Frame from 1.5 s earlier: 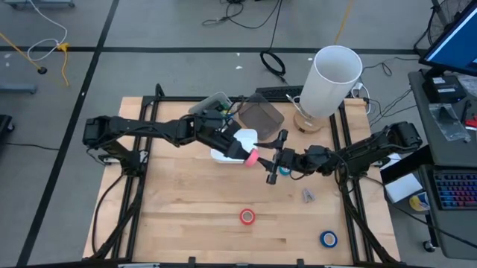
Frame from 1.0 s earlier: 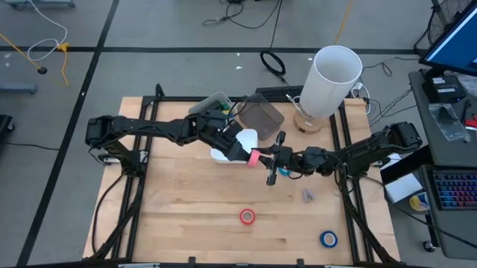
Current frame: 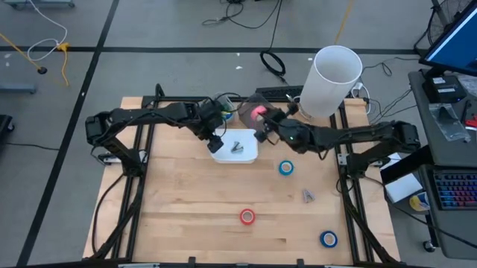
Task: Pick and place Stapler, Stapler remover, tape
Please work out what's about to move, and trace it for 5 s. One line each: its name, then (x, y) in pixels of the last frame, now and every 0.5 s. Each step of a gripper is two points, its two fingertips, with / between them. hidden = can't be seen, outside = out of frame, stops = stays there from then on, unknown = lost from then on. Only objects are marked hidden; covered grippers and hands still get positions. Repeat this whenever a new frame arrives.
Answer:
pink tape roll: (259, 113) hidden hidden hidden hidden hidden hidden hidden (268, 127) stops
robot's left gripper: (214, 137)/(220, 145) (204, 119)/(210, 128) (196, 112)/(202, 122) (196, 112)/(203, 122) (198, 115)/(204, 125) (199, 117)/(204, 128) (199, 117)/(204, 128) (199, 117)/(204, 128) (200, 122)/(206, 132) (202, 128)/(207, 139) (208, 131)/(212, 143)
robot's right gripper: (262, 108)/(263, 107) (254, 99)/(256, 98) (264, 109)/(265, 108) (270, 118)/(272, 117) (271, 120)/(272, 119) (269, 123)/(273, 122) (267, 125)/(272, 124) (259, 130)/(263, 128) (267, 148)/(270, 146) (292, 163)/(295, 160) (291, 166)/(298, 160)

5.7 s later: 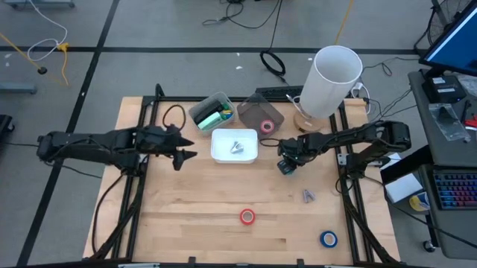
light blue tape roll: (286, 167) (277, 148) (267, 128) (257, 108) (251, 104) hidden hidden hidden hidden hidden hidden
robot's left gripper: (195, 143)/(199, 153) (192, 150)/(195, 160) stops
robot's right gripper: (292, 168)/(296, 165) (290, 168)/(291, 168) (261, 134)/(262, 134) (259, 104)/(260, 103) (251, 97)/(252, 96) (257, 107)/(258, 106) (257, 113)/(259, 112) (256, 113)/(259, 113) (255, 114)/(260, 112) (255, 115)/(260, 113) (259, 120)/(263, 119)

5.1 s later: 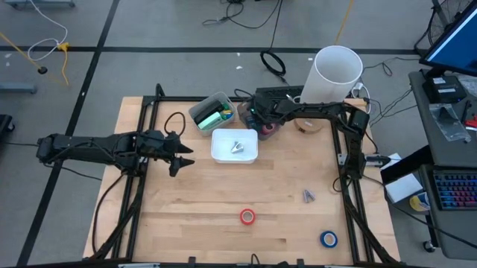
dark blue tape roll: (329, 239) (329, 239) (329, 239) (329, 239) (329, 239) (329, 239) (329, 239) (329, 239) (329, 237) (329, 231) (321, 228)
robot's right gripper: (258, 120)/(263, 119) (253, 116)/(258, 115) (246, 152)/(248, 149) (266, 211)/(265, 206) (320, 234)/(322, 229) (333, 240)/(339, 233) (329, 236)/(336, 231) (330, 235)/(337, 231) (331, 237)/(336, 233) (331, 232)/(336, 229) (333, 230)/(334, 229)

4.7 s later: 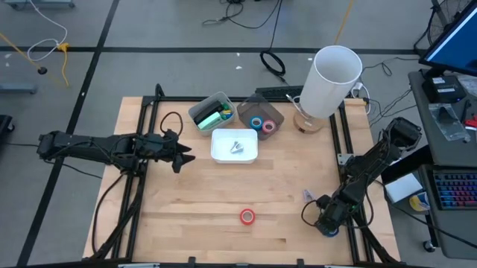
dark blue tape roll: (330, 229) (312, 228) (272, 166) hidden hidden hidden hidden hidden hidden hidden hidden
robot's right gripper: (334, 229)/(336, 227) (314, 230)/(315, 229) (267, 166)/(267, 166) (245, 131)/(246, 130) (245, 102)/(246, 101) (253, 106)/(254, 106) (259, 117)/(261, 117) (256, 118)/(259, 117) (249, 113)/(254, 112) (247, 115)/(254, 113) (237, 132)/(241, 129)

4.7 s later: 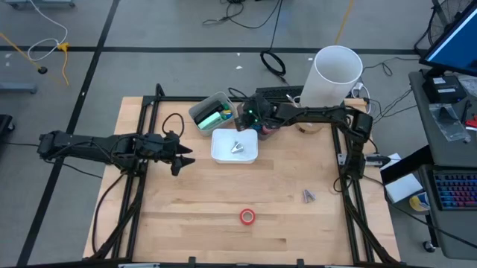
red tape roll: (247, 217) (247, 217) (247, 217) (247, 217) (247, 217) (247, 217) (249, 217) (248, 188) (246, 139) (252, 103) hidden
robot's right gripper: (243, 121)/(248, 119) (235, 156)/(238, 151) (249, 202)/(249, 196) (250, 210)/(249, 204) (247, 213)/(245, 203) (247, 214)/(246, 204) (248, 217)/(248, 209) (249, 211)/(249, 210) (239, 150)/(240, 148) (258, 103)/(259, 102) (265, 108)/(266, 107)

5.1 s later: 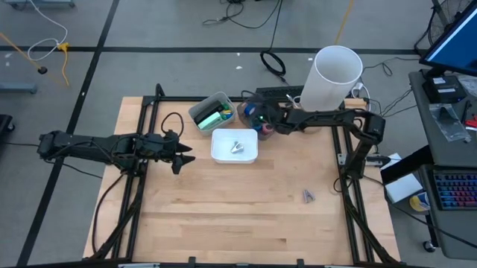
lilac staple remover: (309, 196) (309, 196) (309, 196) (309, 196) (309, 196) (309, 196) hidden hidden hidden (277, 191) hidden
robot's right gripper: (266, 110)/(268, 110) (268, 113)/(270, 112) (265, 112)/(271, 111) (252, 132)/(256, 130) (297, 186)/(302, 183) (306, 194)/(311, 191) (304, 203)/(309, 201) (303, 201)/(308, 199) (304, 201)/(306, 200) (297, 202)/(298, 202) (261, 171)/(262, 171)

